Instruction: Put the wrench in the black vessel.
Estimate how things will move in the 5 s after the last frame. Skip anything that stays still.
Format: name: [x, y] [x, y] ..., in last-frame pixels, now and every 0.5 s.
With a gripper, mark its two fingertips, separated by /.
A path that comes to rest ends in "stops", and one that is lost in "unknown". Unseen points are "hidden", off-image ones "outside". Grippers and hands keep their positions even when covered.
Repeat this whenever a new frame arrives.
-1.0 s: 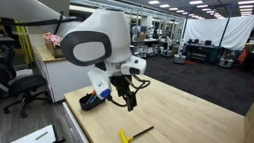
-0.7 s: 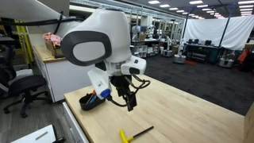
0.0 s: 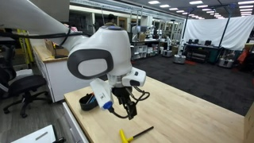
yellow T-handle wrench: [134, 136] [134, 136] [134, 136] [134, 136] [134, 137] [134, 137] [133, 136] [128, 126] [122, 117] [118, 107] [114, 98]
gripper: [132, 119]/[123, 105] [135, 129]/[125, 115] [135, 136]/[126, 122] [136, 141]/[127, 127] outside/[131, 134] outside/[136, 141] outside/[131, 141] [123, 130]/[122, 128] [120, 115]/[120, 114] [120, 116]/[119, 114] [113, 102]/[113, 101]

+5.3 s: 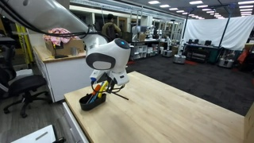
yellow T-handle wrench: [111, 92] [110, 88] [110, 84] [112, 80] [110, 78] [108, 79] [107, 79] [103, 78] [101, 79] [100, 86] [99, 91]
gripper: [110, 91]/[110, 90] [109, 85]/[109, 84] [110, 84]/[111, 82] [113, 79]/[115, 79] [109, 76]/[110, 76] [108, 77]/[110, 76] [107, 78]/[108, 78] [103, 76]/[105, 76] [103, 80]/[104, 80] [101, 87]/[102, 88] [100, 93]/[101, 93]

